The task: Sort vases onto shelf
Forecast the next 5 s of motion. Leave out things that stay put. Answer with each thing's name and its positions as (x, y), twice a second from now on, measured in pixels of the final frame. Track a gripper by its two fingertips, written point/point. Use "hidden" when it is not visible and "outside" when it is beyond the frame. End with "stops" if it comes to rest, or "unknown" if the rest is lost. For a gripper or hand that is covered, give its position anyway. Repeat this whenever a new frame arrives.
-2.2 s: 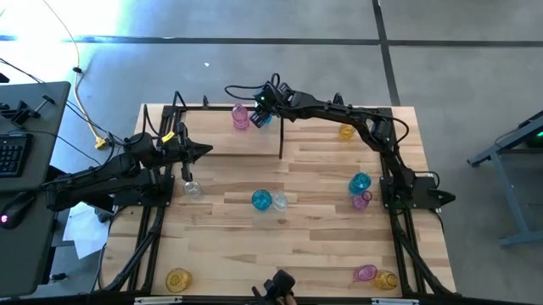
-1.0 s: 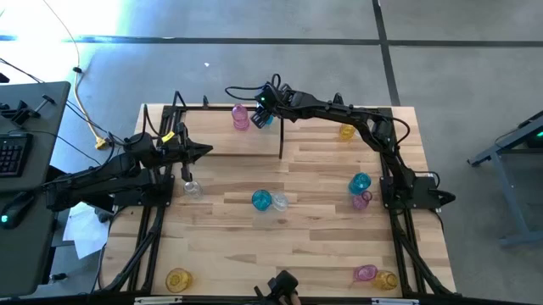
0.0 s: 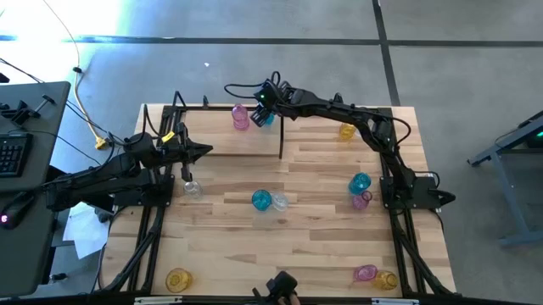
robot's left gripper: (213, 147)/(213, 147) (217, 145)/(217, 145) (226, 133)/(226, 133) (231, 130)/(231, 130) (239, 126)/(239, 126) (237, 124)/(237, 124) (228, 119)/(228, 119) (233, 118)/(233, 118) (235, 118)/(235, 118) (239, 126)/(239, 126) (249, 142)/(249, 142)
robot's right gripper: (260, 107)/(268, 98) (258, 105)/(266, 95) (270, 113)/(270, 113) (273, 129)/(273, 129) (276, 133)/(276, 133) (276, 133)/(276, 133) (276, 133)/(276, 133) (276, 133)/(276, 133) (276, 135)/(276, 135) (273, 151)/(273, 151) (281, 169)/(281, 169)

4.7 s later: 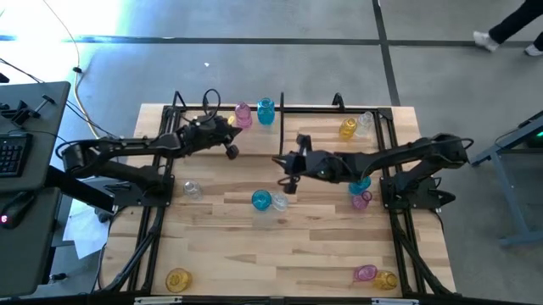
robot's left gripper: (242, 129)/(242, 129) (246, 148)/(246, 148) (237, 165)/(237, 165) (236, 175)/(236, 176) stops
robot's right gripper: (273, 158)/(273, 158) (286, 175)/(286, 175) (308, 187)/(308, 187) (320, 152)/(323, 150) (349, 122)/(360, 120) (364, 114)/(377, 114) (363, 114)/(376, 115) (361, 116)/(374, 117) (361, 117)/(373, 117) stops

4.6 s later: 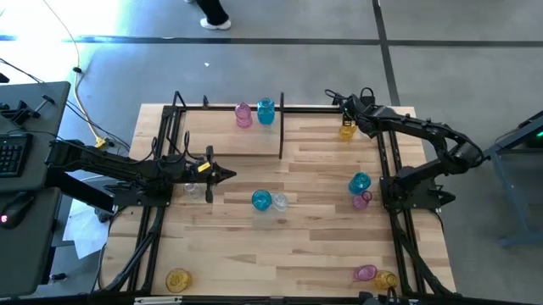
clear glass vase: hidden hidden hidden (318, 156) (280, 172) (252, 180) stops
robot's right gripper: (365, 116)/(370, 116) (365, 116)/(370, 116) (363, 126)/(368, 125) (318, 150)/(321, 147) (275, 175)/(277, 170) (246, 179)/(247, 174) (245, 177)/(246, 172) (246, 178)/(248, 173) (245, 180)/(248, 169) (260, 178)/(263, 170) (271, 175)/(271, 174)

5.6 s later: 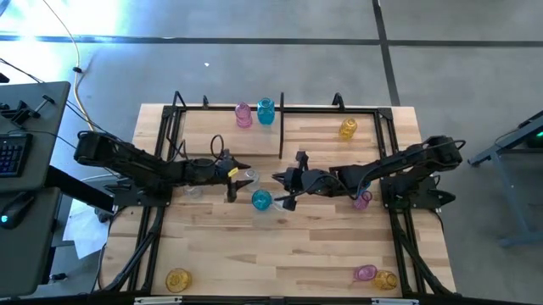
clear glass vase: (252, 180) (252, 180) (244, 167) (222, 139) (220, 125) (220, 119) stops
robot's left gripper: (251, 168)/(254, 180) (254, 169)/(255, 176) (247, 158)/(249, 163) (219, 126)/(224, 129) (217, 113)/(221, 115) (217, 109)/(222, 112) (220, 107)/(225, 109) (218, 104)/(223, 106) (218, 105)/(226, 109) (216, 102)/(225, 106) (214, 114)/(222, 120)

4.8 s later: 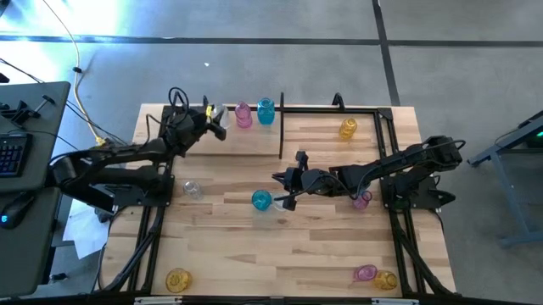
yellow glass vase: (385, 280) (385, 280) (385, 280) (385, 280) (385, 280) hidden hidden (385, 280) (385, 280) (385, 264) (368, 237)
robot's left gripper: (215, 106)/(223, 111) (215, 131)/(221, 140) (222, 177)/(222, 185) (222, 201)/(221, 206) (225, 203)/(224, 209) stops
robot's right gripper: (273, 177)/(273, 177) (274, 180)/(274, 180) (291, 211)/(291, 211) (318, 235)/(318, 235) (357, 262)/(358, 261) (380, 277)/(384, 275) (392, 280)/(400, 277) (391, 280)/(400, 276) (393, 278)/(395, 277) (397, 269)/(398, 268) (389, 241)/(389, 241)

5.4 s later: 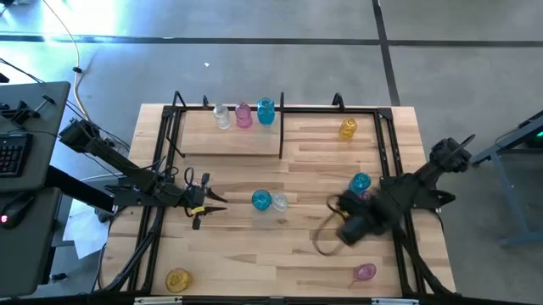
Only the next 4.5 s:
yellow glass vase: (345, 215) (292, 220) (277, 223) stops
robot's left gripper: (228, 203)/(227, 208) (228, 203)/(227, 208) (227, 205)/(226, 210) (228, 205)/(226, 210) (227, 206)/(226, 211) (227, 207)/(226, 212) (227, 206)/(226, 212) (231, 212)/(231, 214) (244, 223)/(244, 225) (252, 221)/(250, 231)
robot's right gripper: (350, 218)/(350, 218) (299, 219)/(299, 219) (284, 222)/(284, 222) (284, 222)/(284, 222) (282, 221)/(282, 220) (281, 222)/(281, 216) (280, 218)/(280, 210) (288, 225)/(288, 225) (294, 231)/(294, 231) (293, 225)/(293, 225)

